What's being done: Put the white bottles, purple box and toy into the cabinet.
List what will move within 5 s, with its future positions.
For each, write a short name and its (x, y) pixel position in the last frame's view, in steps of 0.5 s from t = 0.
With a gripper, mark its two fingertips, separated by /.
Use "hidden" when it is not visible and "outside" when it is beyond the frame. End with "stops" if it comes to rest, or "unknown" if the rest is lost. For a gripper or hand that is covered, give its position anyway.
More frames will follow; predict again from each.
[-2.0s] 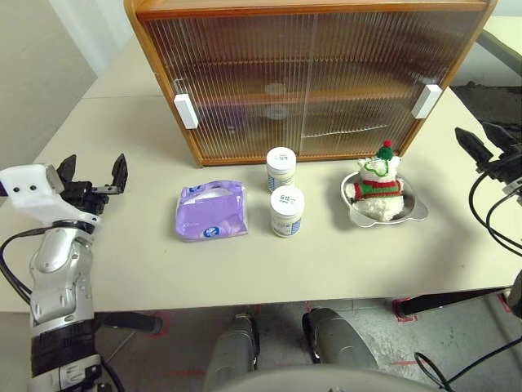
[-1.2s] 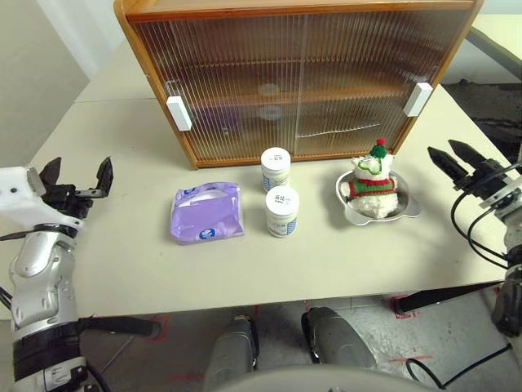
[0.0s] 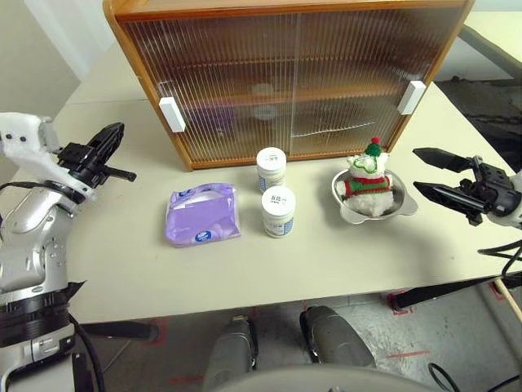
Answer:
ribbed glass sliding door: (226, 90) (217, 91) (224, 90) (238, 90) (259, 89) (281, 88) (302, 86) (309, 85) (312, 85) stops
purple tissue pack: (202, 215) (197, 217) (201, 215) (201, 215) (199, 216) (197, 216) (191, 219) (189, 221) stops
white bottle: (272, 171) (264, 172) (269, 171) (268, 171) (266, 171) (263, 171) (256, 171) (254, 172) stops
white bottle: (278, 212) (272, 212) (277, 210) (275, 210) (273, 209) (272, 209) (265, 208) (264, 209) stops
left gripper: (120, 123)/(123, 125) (145, 118)/(148, 121) (155, 120)/(159, 123) (179, 124)/(182, 126) (201, 121)/(204, 124) (222, 119)/(225, 122) (241, 115)/(244, 118) (224, 111)/(237, 120) (197, 109)/(224, 125) (150, 185)/(179, 193) (151, 227)/(169, 230)
right gripper: (414, 183)/(413, 150) (396, 189)/(400, 149) (391, 187)/(396, 149) (389, 188)/(395, 150) (390, 190)/(394, 151) (391, 192)/(394, 153) (392, 192)/(397, 154) (386, 191)/(390, 151) (378, 189)/(381, 149) (360, 185)/(363, 146) (354, 187)/(358, 148)

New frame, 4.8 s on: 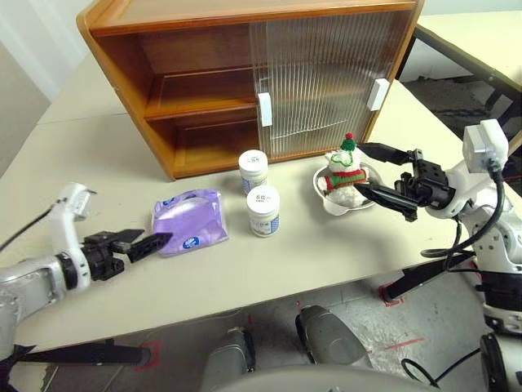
ribbed glass sliding door: (316, 87) (310, 90) (313, 91) (320, 92) (327, 93) (328, 93) (326, 93) (334, 94) (342, 94) (339, 93) (333, 93)
purple tissue pack: (189, 222) (181, 225) (177, 167) (185, 120) (193, 73) (209, 74) (214, 80) (223, 79) (228, 76) (224, 73) (217, 72)
white bottle: (254, 173) (250, 176) (251, 176) (256, 175) (262, 174) (263, 174) (261, 175) (268, 175) (272, 175) (269, 175) (265, 176)
white bottle: (263, 211) (259, 213) (261, 214) (266, 213) (271, 212) (272, 212) (270, 213) (276, 213) (280, 214) (277, 215) (274, 215)
left gripper: (144, 230)/(172, 234) (160, 222)/(166, 224) (147, 164)/(153, 167) (154, 120)/(160, 123) (162, 75)/(167, 78) (174, 62)/(180, 65) (167, 68)/(190, 59) (194, 88)/(214, 84) (218, 93)/(225, 96) (220, 86)/(225, 89) (221, 104)/(231, 110)
right gripper: (353, 185)/(356, 145) (356, 191)/(360, 153) (355, 191)/(359, 153) (353, 190)/(356, 150) (350, 189)/(352, 148) (348, 187)/(351, 146) (345, 186)/(349, 146) (341, 189)/(344, 149) (339, 196)/(342, 157) (338, 201)/(342, 162) (340, 200)/(343, 161)

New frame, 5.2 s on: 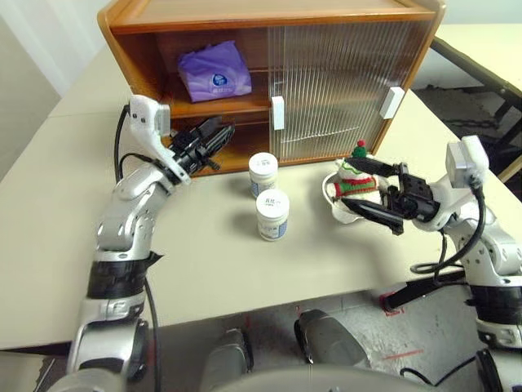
ribbed glass sliding door: (330, 93) (332, 93) (330, 92) (327, 91) (326, 91) (319, 91) (328, 91) stops
purple tissue pack: (214, 73) (216, 72) (214, 71) (210, 72) (209, 72) (202, 73) (212, 71) stops
white bottle: (263, 176) (264, 176) (263, 176) (260, 176) (259, 175) (241, 174) (217, 145) (219, 136) (224, 136) stops
left gripper: (221, 117)/(234, 126) (214, 170)/(239, 188) (233, 176)/(254, 197) (249, 179)/(268, 202) (252, 177)/(269, 195) (232, 178)/(257, 190) (205, 151)/(234, 157) (206, 145)/(233, 149) (211, 144)/(238, 148) (215, 142)/(241, 146) (207, 140)/(248, 150)

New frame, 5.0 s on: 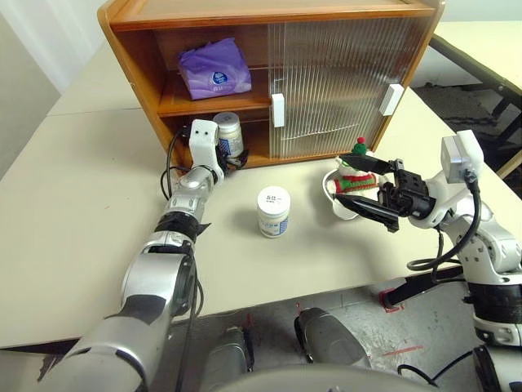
ribbed glass sliding door: (331, 90) (333, 90) (341, 91) (347, 92) (356, 92) (357, 92) (361, 92) stops
purple tissue pack: (214, 69) (216, 69) (225, 69) (233, 68) (244, 67) (246, 67) (249, 66) stops
white bottle: (228, 135) (229, 134) (236, 133) (243, 132) (250, 130) (251, 130) (254, 130) stops
white bottle: (273, 212) (275, 212) (280, 211) (285, 210) (291, 208) (292, 207) (294, 207) stops
left gripper: (207, 140)/(248, 150) (193, 147)/(236, 151) (204, 145)/(210, 147) (211, 140)/(216, 141) (221, 136)/(227, 139) (222, 136)/(228, 138) (227, 136)/(233, 139) (228, 135)/(233, 137) (229, 134)/(234, 136) (232, 133)/(237, 136) (237, 134)/(241, 137)

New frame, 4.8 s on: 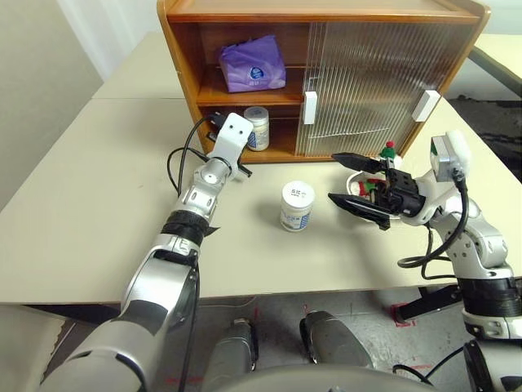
ribbed glass sliding door: (365, 91) (364, 91) (357, 90) (350, 89) (345, 88) (341, 88) (341, 89) (340, 91) (337, 92) stops
purple tissue pack: (252, 65) (251, 65) (243, 65) (237, 66) (231, 67) (227, 68) (230, 69) (228, 71) (225, 72) stops
white bottle: (297, 207) (296, 207) (291, 206) (287, 206) (284, 205) (281, 205) (282, 204) (280, 205) (278, 208) (278, 208) (263, 193)
left gripper: (237, 134)/(242, 136) (235, 135)/(240, 138) (233, 131)/(238, 133) (235, 129)/(240, 131) (245, 130)/(250, 132) (246, 132)/(251, 136) (231, 146)/(253, 159) (242, 172)/(266, 192) (261, 201)/(282, 225) (269, 207)/(288, 230) (254, 194)/(275, 209)

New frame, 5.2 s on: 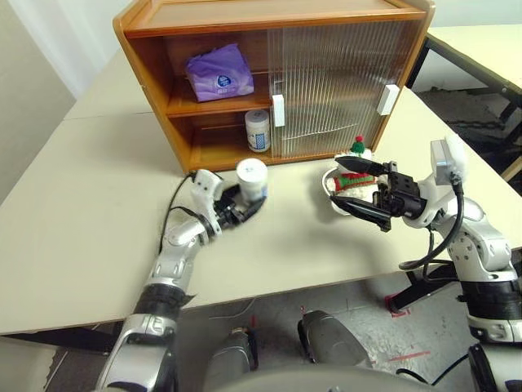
ribbed glass sliding door: (330, 91) (338, 92) (337, 91) (333, 90) (330, 90) (331, 90) (335, 91) (347, 91) (341, 91) (328, 90) (317, 90)
purple tissue pack: (219, 73) (225, 73) (224, 73) (220, 71) (217, 71) (218, 71) (223, 71) (237, 69) (229, 70) (218, 71) (213, 72)
white bottle: (258, 131) (263, 131) (263, 131) (259, 130) (256, 130) (257, 130) (261, 130) (272, 128) (268, 128) hidden hidden
white bottle: (253, 183) (225, 148) (228, 134) (230, 133) (224, 135) (224, 135) (227, 134) (239, 132) (232, 133) (225, 134) (220, 135)
left gripper: (242, 185)/(266, 197) (212, 156)/(238, 159) (214, 142)/(240, 145) (217, 141)/(245, 145) (210, 142)/(241, 145) (200, 141)/(240, 143) (207, 143)/(241, 145) (276, 126)/(281, 130) (303, 110)/(306, 113) (292, 99)/(295, 102) (281, 96)/(284, 99)
right gripper: (329, 197)/(334, 158) (329, 198)/(334, 159) (328, 198)/(333, 159) (328, 198)/(333, 159) (329, 198)/(334, 158) (330, 197)/(335, 159) (332, 196)/(338, 159) (338, 195)/(343, 158) (341, 192)/(347, 156) stops

